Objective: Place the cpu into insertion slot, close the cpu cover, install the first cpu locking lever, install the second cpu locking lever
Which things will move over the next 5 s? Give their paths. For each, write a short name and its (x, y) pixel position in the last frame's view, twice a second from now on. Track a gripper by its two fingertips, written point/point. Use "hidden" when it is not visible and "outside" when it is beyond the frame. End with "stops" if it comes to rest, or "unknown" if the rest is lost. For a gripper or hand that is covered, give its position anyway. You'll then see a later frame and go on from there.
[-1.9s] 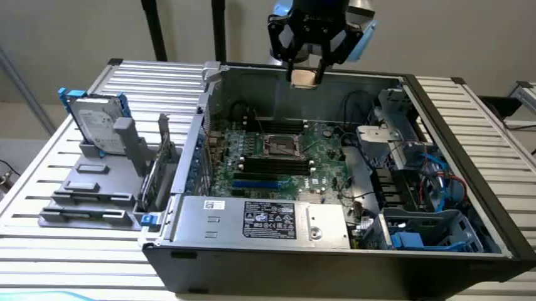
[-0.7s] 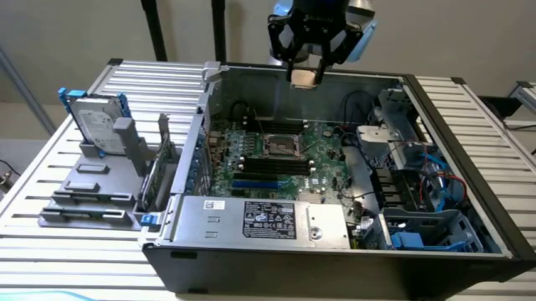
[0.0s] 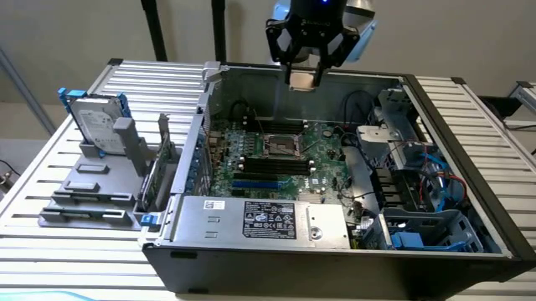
silver CPU chip: (301, 81) (297, 81) (294, 82) (293, 84) (293, 85) (293, 86) (293, 88) (293, 89) stops
gripper: (313, 83)/(288, 81) (307, 84)/(283, 82) (304, 83)/(281, 81) (304, 86)/(280, 84) (304, 88)/(281, 85) (304, 90)/(281, 86) (305, 91)/(282, 86) (305, 93)/(283, 87) (305, 95)/(284, 88) stops

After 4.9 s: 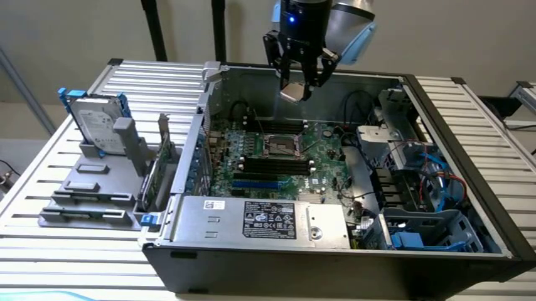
silver CPU chip: (293, 93) (293, 94) (293, 96) (293, 97) (293, 99) (293, 100) (293, 101) (293, 102) (293, 104) stops
gripper: (304, 98)/(285, 89) (304, 100)/(286, 90) (304, 102)/(287, 91) (303, 103)/(288, 92) (302, 105)/(289, 94) (302, 107)/(289, 95) (301, 109)/(290, 97) (300, 111)/(291, 98) (298, 113)/(291, 99) (297, 114)/(292, 101) (294, 116)/(292, 103)

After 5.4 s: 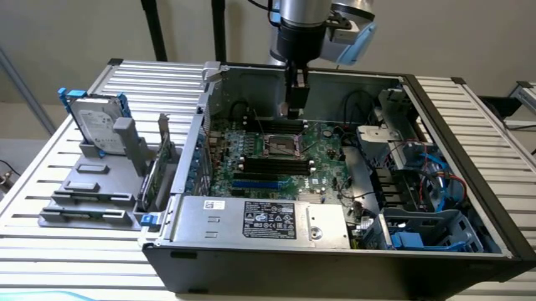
silver CPU chip: (291, 109) (290, 111) (289, 114) (289, 118) (289, 122) (290, 126) (289, 130) (286, 134) (285, 136) stops
gripper: (292, 118)/(290, 104) (289, 119)/(288, 105) (291, 122)/(289, 108) (293, 125)/(291, 112) (292, 130)/(291, 116) (292, 135)/(291, 121) (291, 140)/(289, 125) (288, 143)/(286, 129) (286, 145)/(285, 131) stops

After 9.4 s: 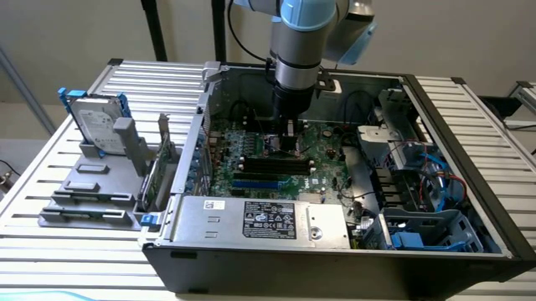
gripper: (282, 155)/(282, 141) (282, 155)/(282, 141) (282, 155)/(281, 141) (282, 156)/(281, 139) (282, 154)/(281, 138) (282, 150)/(281, 134) (278, 145)/(278, 136) (269, 142)/(269, 138) (263, 140)/(263, 140) stops

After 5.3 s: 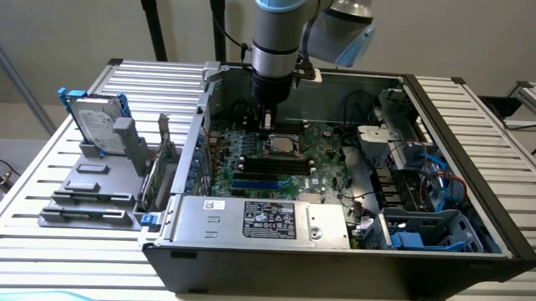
gripper: (263, 140)/(263, 140) (268, 140)/(268, 140) (279, 138)/(279, 138) (290, 135)/(290, 135) (301, 131)/(301, 131) (312, 127)/(312, 127) (323, 127)/(323, 126) (329, 128)/(329, 128) (328, 132)/(328, 132) (327, 135)/(327, 135) (323, 136)/(323, 136)

